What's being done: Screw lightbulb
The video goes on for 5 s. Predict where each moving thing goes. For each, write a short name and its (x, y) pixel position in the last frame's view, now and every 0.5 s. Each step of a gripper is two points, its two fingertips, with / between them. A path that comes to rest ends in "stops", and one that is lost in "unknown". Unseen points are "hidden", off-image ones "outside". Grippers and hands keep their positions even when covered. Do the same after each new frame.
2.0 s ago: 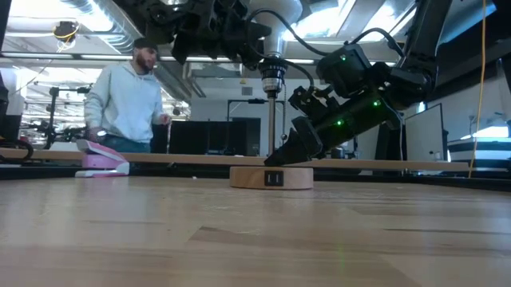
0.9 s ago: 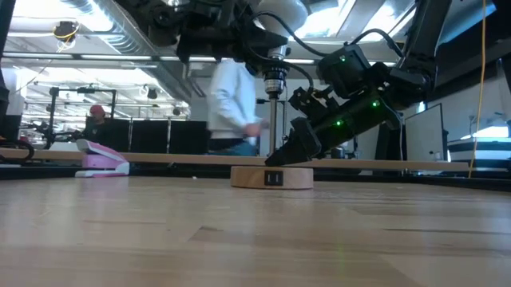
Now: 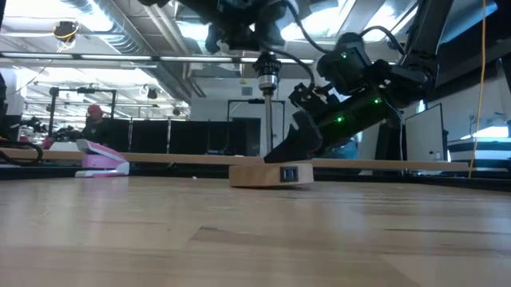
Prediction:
white lightbulb: (259, 22) (273, 17) (278, 14) (276, 15) (268, 19) (268, 22) (268, 22) (268, 22) (268, 22) (266, 22) (267, 26)
lamp with round wooden base: (269, 125) (270, 123) (271, 123) (270, 124) (266, 126) (265, 128) (265, 128) (265, 128) (265, 128) (262, 129) (260, 129)
robot's left gripper: (270, 47)/(281, 43) (283, 44)/(293, 39) (292, 41)/(300, 36) (287, 51)/(301, 41) (262, 45)/(279, 33) (240, 50)/(248, 42) (247, 57)/(244, 41) (271, 59)/(261, 42) (281, 46)/(268, 28) (280, 47)/(271, 32) (282, 53)/(279, 45)
robot's right gripper: (265, 159)/(267, 159) (266, 144)/(267, 146) (274, 158)/(275, 157) (274, 159)/(275, 158) (275, 160)/(275, 159) (276, 161)/(276, 160) (275, 160)/(276, 160) (271, 156)/(272, 157) (260, 151)/(264, 153) (258, 147)/(262, 149) (255, 155)/(255, 155)

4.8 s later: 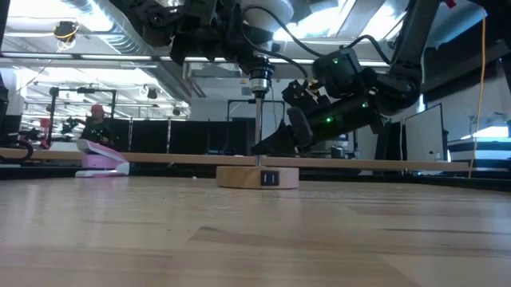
white lightbulb: (264, 22) (270, 33) (242, 4) (199, 32) (136, 102) (87, 131) (57, 148) stops
robot's left gripper: (279, 46)/(273, 36) (281, 63)/(286, 57) (266, 22)/(274, 17) (197, 58)/(204, 53) (124, 120)/(131, 117) (8, 111)/(19, 105) (19, 145)/(36, 142) (46, 119)/(67, 111) (109, 87)/(120, 77) (161, 56)/(170, 41) (203, 29)/(206, 11)
robot's right gripper: (254, 152)/(255, 152) (258, 155)/(259, 155) (256, 154)/(257, 154) (253, 158)/(259, 159) (254, 163)/(259, 164) (254, 163)/(259, 164) (254, 163)/(260, 164) (254, 164)/(260, 165) (270, 158)/(274, 159) (313, 108)/(316, 112) (366, 28)/(366, 39)

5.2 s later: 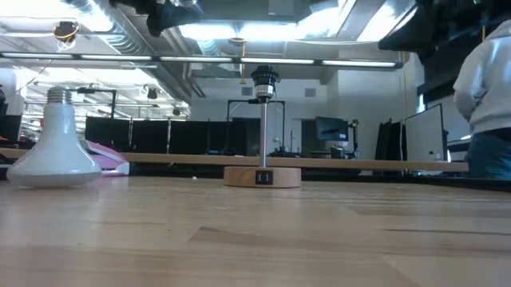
robot's left gripper: (202, 20)/(203, 1) (186, 58)/(187, 41) (178, 40)/(170, 23) (149, 53)/(137, 36) (140, 66)/(127, 50) (141, 68)/(128, 52) (140, 71)/(127, 55) stops
robot's right gripper: (378, 42)/(377, 45) (385, 50)/(384, 53) (393, 68)/(392, 72) (397, 83)/(397, 87) (398, 90)/(397, 93) (394, 81)/(392, 84) stops

